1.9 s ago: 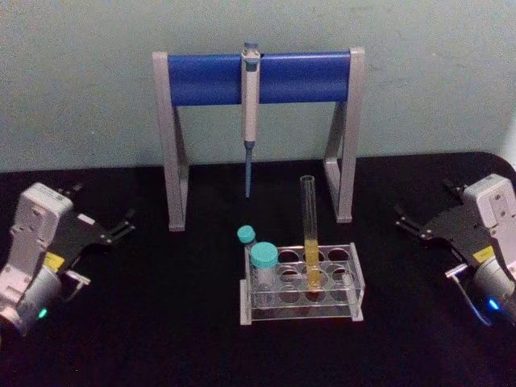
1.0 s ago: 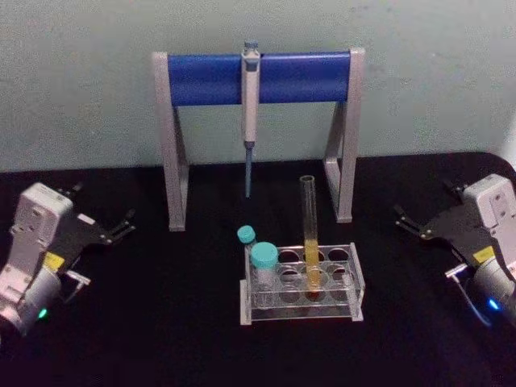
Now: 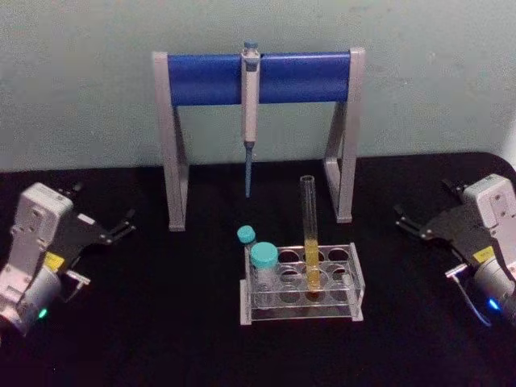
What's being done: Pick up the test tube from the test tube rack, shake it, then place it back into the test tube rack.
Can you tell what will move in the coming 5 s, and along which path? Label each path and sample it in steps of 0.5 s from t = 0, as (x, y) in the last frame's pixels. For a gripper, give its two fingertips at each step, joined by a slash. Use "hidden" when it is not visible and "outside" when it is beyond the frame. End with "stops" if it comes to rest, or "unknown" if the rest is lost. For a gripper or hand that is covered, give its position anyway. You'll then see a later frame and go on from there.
robot's right gripper: (401, 207)/(446, 181) (401, 207)/(446, 181) (401, 207)/(446, 181) (393, 210)/(438, 184) (361, 228)/(401, 198) (327, 252)/(362, 219) (297, 236)/(329, 205) (284, 228)/(315, 197) (285, 227)/(315, 198) (292, 220)/(309, 204) (298, 216)/(306, 208)

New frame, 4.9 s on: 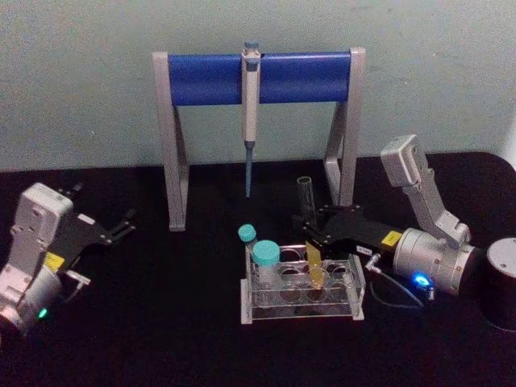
glass test tube with yellow liquid: (310, 235) (310, 232) (318, 215) (315, 176) (312, 162) (314, 161) (341, 164) (330, 189) (309, 171) (318, 160) (323, 158)
robot's right gripper: (298, 216)/(306, 208) (298, 214)/(305, 206) (307, 194)/(316, 187) (306, 158)/(314, 150) (302, 145)/(310, 137) (304, 144)/(313, 136) (334, 146)/(343, 138) (327, 176)/(336, 167) (292, 153)/(301, 145) (310, 142)/(319, 134) (313, 140)/(322, 133)

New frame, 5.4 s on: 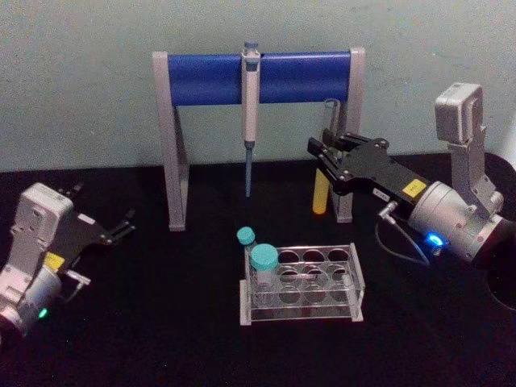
glass test tube with yellow liquid: (326, 156) (345, 163) (351, 182) (335, 194) (329, 174) (326, 161) (328, 160) (330, 160) (325, 167) (319, 174) (316, 179)
robot's right gripper: (316, 139)/(325, 131) (337, 140)/(346, 133) (348, 165)/(358, 157) (314, 177)/(323, 168) (307, 148)/(316, 141) (317, 143)/(327, 136) (319, 141)/(328, 135) (320, 142)/(329, 135) (346, 150)/(356, 143) (323, 180)/(332, 172) (306, 157)/(315, 149)

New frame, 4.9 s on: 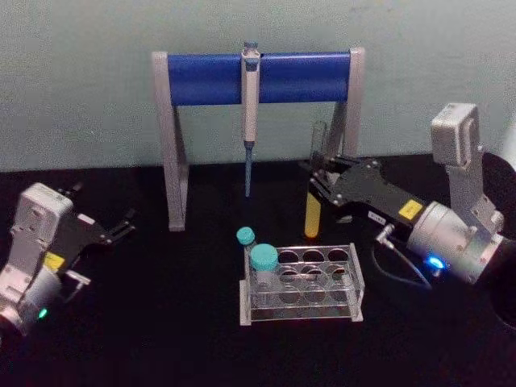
glass test tube with yellow liquid: (315, 180) (321, 173) (327, 167) (327, 164) (330, 164) (331, 176) (331, 196) (329, 204) (324, 203) (320, 206) (317, 219)
robot's right gripper: (305, 162)/(314, 154) (315, 152)/(324, 144) (317, 149)/(326, 142) (317, 147)/(327, 140) (319, 146)/(329, 138) (320, 156)/(329, 148) (323, 182)/(333, 174) (319, 183)/(328, 176) (312, 182)/(321, 175) (310, 186)/(319, 179) (308, 201)/(317, 194)

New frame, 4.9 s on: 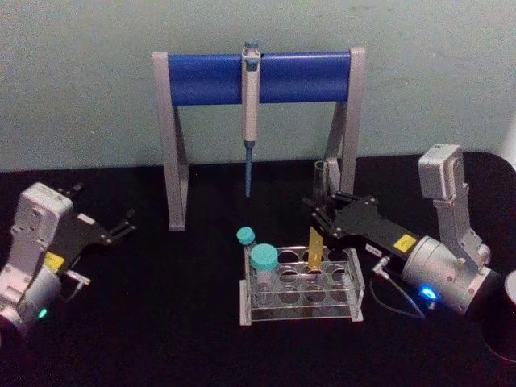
glass test tube with yellow liquid: (318, 216) (315, 229) (315, 239) (312, 239) stops
robot's right gripper: (308, 199)/(317, 192) (305, 211)/(314, 204) (305, 221)/(313, 214) (305, 221)/(314, 214) (297, 226)/(319, 209) (291, 232)/(327, 204) (291, 233)/(327, 204) (316, 244)/(354, 213) (378, 223)/(425, 200) (384, 251)/(431, 233) (376, 264)/(420, 247)

